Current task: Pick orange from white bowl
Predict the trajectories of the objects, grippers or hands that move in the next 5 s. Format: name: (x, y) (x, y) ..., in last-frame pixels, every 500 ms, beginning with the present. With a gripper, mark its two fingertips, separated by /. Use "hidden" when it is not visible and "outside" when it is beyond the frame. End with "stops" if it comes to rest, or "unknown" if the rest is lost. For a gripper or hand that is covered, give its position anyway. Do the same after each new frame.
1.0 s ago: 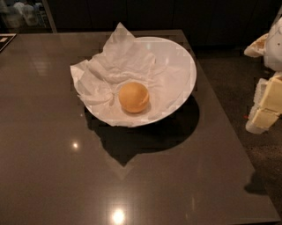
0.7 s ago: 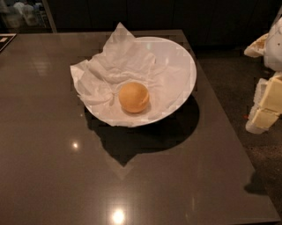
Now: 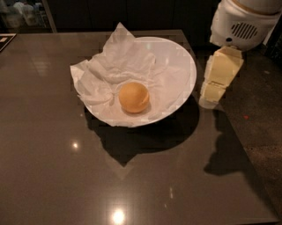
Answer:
robot gripper with yellow fingers: (207, 105)/(208, 83) (203, 105)/(204, 82) (188, 109)/(191, 85) (180, 112)/(183, 87) (167, 109)/(171, 84) (150, 107)/(155, 82) (140, 105)/(145, 81) (137, 107)/(142, 82) (136, 109)/(140, 85) (135, 114)/(139, 89) (135, 115)/(139, 91)

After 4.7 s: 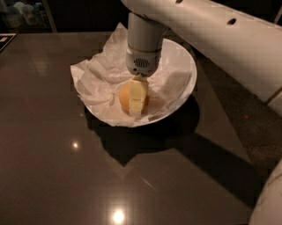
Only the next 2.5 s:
orange: (134, 97) (134, 98) (134, 98) (132, 95) (129, 86) (126, 80)
robot gripper with yellow fingers: (135, 115)/(139, 90) (135, 115)/(138, 91) (135, 114)/(138, 92) (134, 111)/(137, 90) (130, 103)/(134, 82) (128, 97)/(132, 76)

